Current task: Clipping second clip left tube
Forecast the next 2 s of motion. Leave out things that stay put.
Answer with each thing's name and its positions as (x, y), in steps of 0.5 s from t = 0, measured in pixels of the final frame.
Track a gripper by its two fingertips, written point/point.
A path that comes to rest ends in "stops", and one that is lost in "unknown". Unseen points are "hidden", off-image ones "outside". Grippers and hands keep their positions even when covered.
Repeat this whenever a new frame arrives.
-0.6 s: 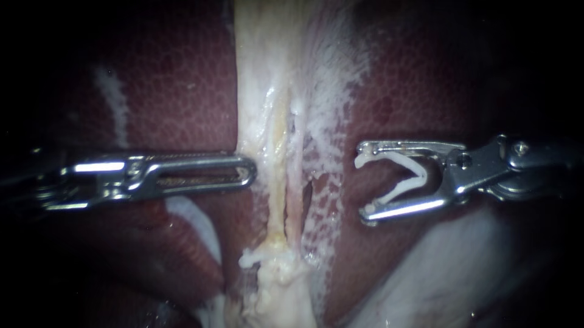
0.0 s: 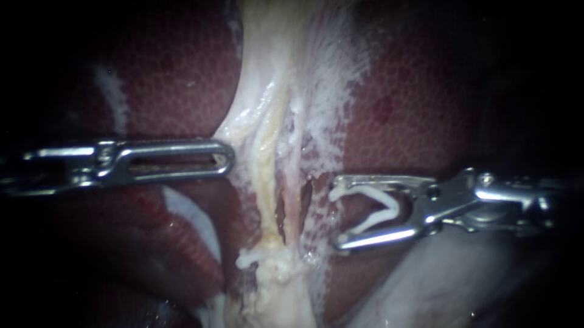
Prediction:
white surgical clip: (368, 208) (297, 230) (278, 235) (262, 249) (246, 250)
yellowish tube with attached tissue: (265, 166) (249, 164) stops
left gripper: (233, 156)/(228, 161) (216, 154)/(211, 159) stops
right gripper: (332, 180)/(336, 244) (270, 206)/(267, 262) (254, 212)/(246, 268) (234, 229)/(230, 280) (222, 231)/(221, 280)

